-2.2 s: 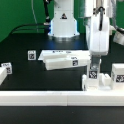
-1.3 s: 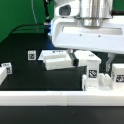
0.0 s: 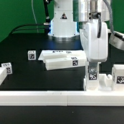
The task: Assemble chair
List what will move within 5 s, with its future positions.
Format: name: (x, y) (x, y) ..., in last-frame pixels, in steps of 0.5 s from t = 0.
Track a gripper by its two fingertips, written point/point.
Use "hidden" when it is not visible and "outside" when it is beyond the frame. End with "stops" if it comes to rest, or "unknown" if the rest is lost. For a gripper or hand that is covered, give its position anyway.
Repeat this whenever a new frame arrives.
white chair leg: (93, 76) (92, 76) (92, 76) (92, 76) (90, 76) (92, 76) (94, 76) (93, 76) (93, 77) (94, 77) (95, 77)
gripper: (91, 69)/(93, 73) (90, 67)/(96, 73) (82, 64)/(104, 70) (78, 68)/(103, 70) (85, 68)/(96, 70) (92, 69)/(95, 72) (94, 68)/(95, 73) (86, 67)/(103, 75) (84, 68)/(103, 74) (90, 70)/(97, 73) (97, 70)/(95, 74)

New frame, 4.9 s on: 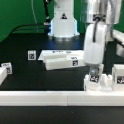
white chair leg: (95, 77) (95, 77) (94, 77) (93, 77) (92, 78) stops
gripper: (96, 70)/(95, 74) (95, 69)/(94, 75) (90, 68)/(104, 77) (87, 69)/(106, 76) (92, 71)/(99, 75) (98, 72)/(96, 76) (97, 70)/(95, 77) (87, 70)/(100, 78) (83, 73)/(102, 78) (87, 74)/(94, 77) (91, 73)/(89, 77)

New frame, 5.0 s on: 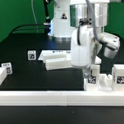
gripper: (91, 73)/(89, 77) (92, 71)/(90, 78) (88, 72)/(104, 80) (86, 72)/(103, 77) (88, 73)/(94, 76) (92, 72)/(91, 76) (94, 67)/(93, 74) (96, 60)/(95, 68) (97, 57)/(104, 63) (96, 55)/(112, 60) (85, 57)/(109, 59)

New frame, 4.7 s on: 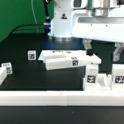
gripper: (93, 56)/(113, 60) (83, 57)/(108, 58) (78, 58)/(103, 58) (78, 61)/(102, 60) (78, 58)/(100, 57) (76, 67)/(99, 66) (77, 68)/(101, 68) (75, 71)/(99, 72) (76, 80)/(99, 82) (77, 84)/(100, 87) (82, 85)/(93, 86)

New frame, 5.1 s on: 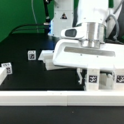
white chair leg: (93, 77) (93, 77) (81, 64) (81, 54) (80, 64) (81, 71) (84, 73) (90, 79) (92, 83) (85, 82) (83, 81)
white chair seat: (105, 85) (104, 85) (91, 73) (92, 57) (90, 59) (91, 61) (94, 63) (99, 68) (101, 72) (99, 69) (98, 67)
white chair leg: (119, 77) (119, 77) (108, 67) (108, 55) (105, 66) (105, 74) (109, 76) (114, 80) (115, 83) (109, 83) (106, 83)
gripper: (84, 85)/(89, 86) (84, 85)/(86, 85) (70, 70)/(71, 70) (72, 52)/(73, 52) (73, 51)/(74, 51) (75, 57)/(76, 57) (77, 58)/(78, 58) (84, 67)/(85, 67) (84, 69)/(85, 69) (74, 69)/(93, 71) (65, 64)/(90, 66)

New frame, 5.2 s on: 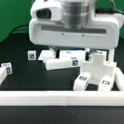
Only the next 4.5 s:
white chair backrest: (72, 59) (72, 59) (72, 59) (72, 59) (72, 59) (72, 59) (72, 59) (71, 59) (67, 59) (68, 48)
gripper: (60, 57)/(85, 59) (60, 42)/(83, 43) (59, 45)/(82, 45) (52, 42)/(72, 43) (52, 46)/(67, 47) (54, 48)/(67, 51) (56, 57)/(67, 62) (62, 62)/(73, 66) (65, 63)/(70, 65) (66, 51)/(72, 52)

